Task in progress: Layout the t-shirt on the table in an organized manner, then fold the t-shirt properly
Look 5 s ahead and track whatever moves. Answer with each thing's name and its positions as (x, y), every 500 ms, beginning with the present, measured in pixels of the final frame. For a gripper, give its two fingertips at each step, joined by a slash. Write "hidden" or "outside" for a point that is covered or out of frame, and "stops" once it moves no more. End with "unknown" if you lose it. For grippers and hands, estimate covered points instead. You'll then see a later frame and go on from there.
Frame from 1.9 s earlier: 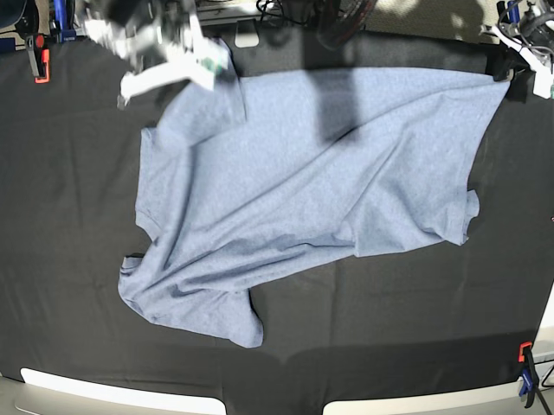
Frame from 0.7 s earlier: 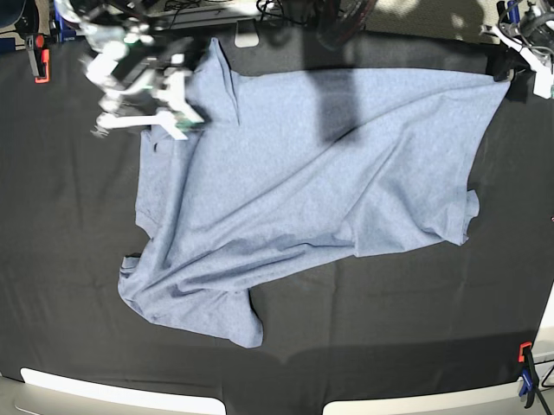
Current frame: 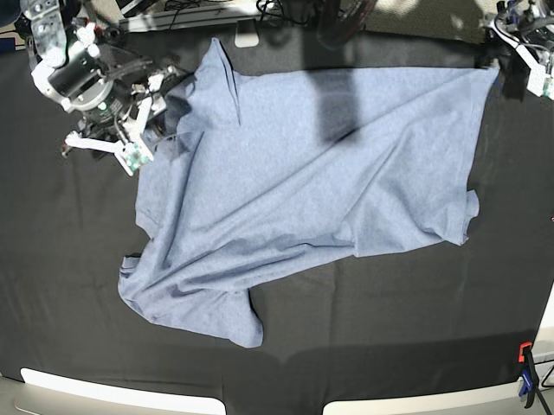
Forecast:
blue t-shirt: (293, 182) (293, 182) (293, 182) (293, 182) (283, 179) (273, 176) stops
robot's left gripper: (514, 73)/(486, 66) (530, 180)/(503, 179) (487, 232)/(463, 236) (454, 234)/(450, 234) (408, 160)/(408, 160) (404, 96)/(393, 88) (464, 154)/(446, 143) (471, 152)/(451, 148) (481, 157)/(464, 155) (442, 138)/(426, 135) (453, 141)/(436, 137)
robot's right gripper: (158, 140)/(134, 156) (157, 153)/(133, 169) (174, 150)/(149, 164) (175, 150)/(150, 164) (176, 153)/(151, 167) (177, 154)/(152, 168) (177, 155)/(152, 169) stops

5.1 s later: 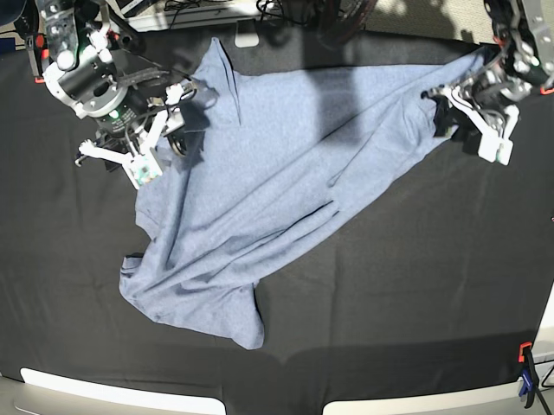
blue t-shirt: (270, 176) (287, 178) (307, 186) (313, 195) (320, 208) (320, 207) (320, 207) (320, 207) (320, 207) (318, 207) (307, 208)
robot's left gripper: (443, 131)/(429, 127) (472, 169)/(470, 169) (505, 236)/(504, 236) (481, 303)/(479, 303) (491, 326)/(489, 326) (494, 311)/(473, 313) (459, 261)/(439, 258) (412, 234)/(390, 230) (410, 232)/(388, 228) (411, 233)/(389, 229) (415, 233)/(393, 229)
robot's right gripper: (179, 158)/(153, 172) (179, 158)/(153, 172) (179, 158)/(153, 172) (186, 159)/(160, 172) (188, 158)/(163, 171) (187, 177)/(161, 189) (162, 295)/(138, 300) (142, 338)/(122, 335) (141, 275)/(122, 273) (121, 275)/(119, 275) (120, 285)/(101, 283)

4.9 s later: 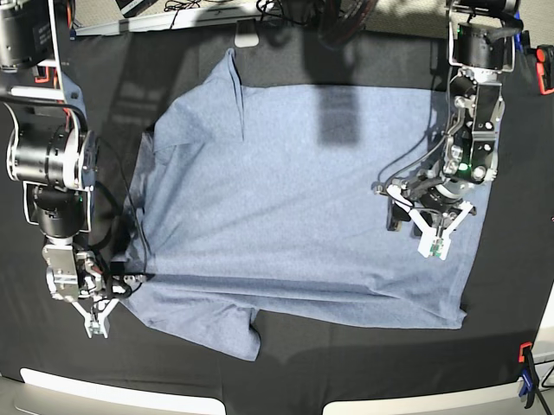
robot's left gripper: (415, 233)/(393, 229) (427, 230)/(405, 225) (431, 222)/(410, 217) (431, 222)/(410, 218) (431, 216)/(410, 212) (431, 216)/(410, 212) (431, 216)/(410, 212) (433, 208)/(412, 203) (519, 143)/(499, 146) (512, 122)/(492, 126) (489, 111)/(489, 111)
robot's right gripper: (119, 284)/(101, 283) (144, 285)/(126, 288) (140, 211)/(119, 219) (215, 131)/(201, 155) (225, 141)/(213, 162) (229, 133)/(218, 154) (221, 144)/(221, 145) (195, 133)/(195, 134) (178, 137)/(177, 138) (178, 137)/(177, 138) (179, 132)/(178, 133)

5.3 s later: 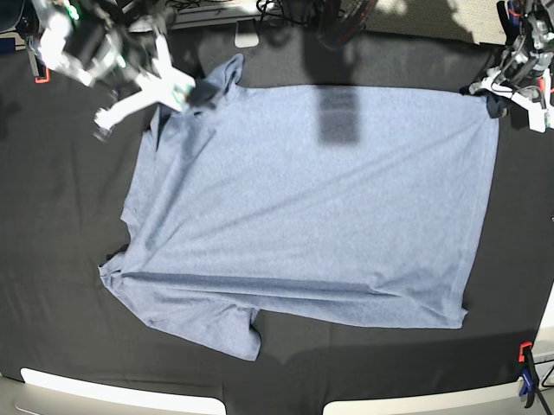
blue t-shirt: (306, 208) (302, 201) (299, 195) (299, 195) (299, 195) (299, 195) (299, 195) (299, 194) (299, 193) (296, 181) (295, 178)
robot's left gripper: (498, 105)/(498, 105) (499, 97)/(499, 97) (503, 97)/(502, 98) (503, 98)/(502, 98) (499, 101)/(499, 101) (498, 101)/(498, 101) (498, 101)/(498, 101) (498, 101)/(498, 101) (497, 90)/(496, 90) (507, 74)/(506, 74) (521, 77)/(520, 77)
robot's right gripper: (169, 99)/(168, 100) (140, 10)/(139, 11) outside (146, 36)/(129, 53) (138, 27)/(119, 34) (160, 44)/(143, 47) (150, 64)/(132, 65) (178, 57)/(161, 59) (143, 56)/(142, 56) (145, 11)/(144, 11) (144, 18)/(144, 18)

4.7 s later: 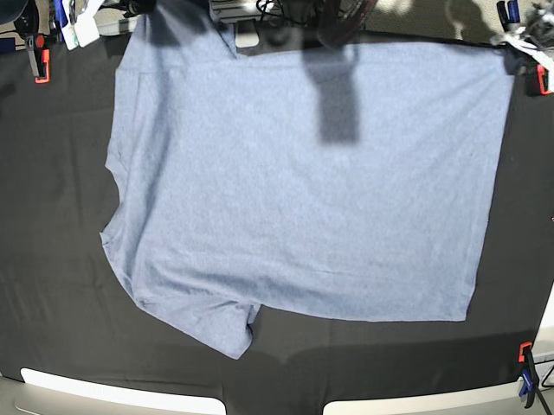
blue t-shirt: (295, 177) (295, 179) (294, 197) (294, 210) (295, 214) (295, 219) stops
robot's left gripper: (513, 71)/(512, 71) (525, 93)/(525, 93) (534, 143)/(534, 143) (506, 170)/(505, 170) (502, 187)/(502, 187) (514, 202)/(513, 202) (514, 194)/(506, 196) (519, 173)/(500, 177) (519, 149)/(501, 155) (486, 142)/(482, 143) (488, 143)/(487, 143)
robot's right gripper: (145, 6)/(145, 6) (142, 43)/(142, 44) (122, 122)/(122, 122) (141, 166)/(140, 167) (149, 184)/(148, 184) (139, 199)/(139, 199) (143, 200)/(131, 203) (115, 215)/(98, 220) (115, 181)/(98, 186) (116, 171)/(100, 177) (87, 124)/(69, 123)

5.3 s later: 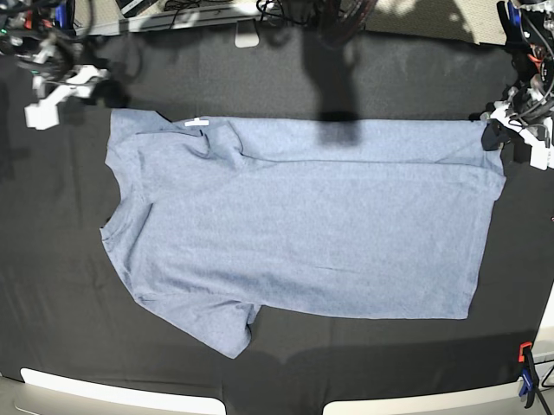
blue t-shirt: (294, 220) (294, 220) (294, 220) (285, 193) (279, 174) (278, 166) stops
robot's left gripper: (488, 143)/(487, 143) (488, 143)/(487, 143) (488, 143)/(487, 143) (494, 124)/(493, 124) (495, 100)/(495, 99) (510, 98)/(493, 94) (535, 178)/(519, 178) (503, 249)/(489, 251) (493, 280)/(478, 284) (480, 264)/(464, 264) (457, 258)/(456, 258)
robot's right gripper: (119, 107)/(102, 104) (130, 132)/(112, 128) (136, 131)/(135, 131) (93, 79)/(92, 79) (84, 58)/(83, 57) (67, 77)/(58, 76) (59, 152)/(49, 152) (119, 215)/(101, 221) (122, 220)/(104, 226) (122, 220)/(104, 226) (122, 244)/(101, 250)

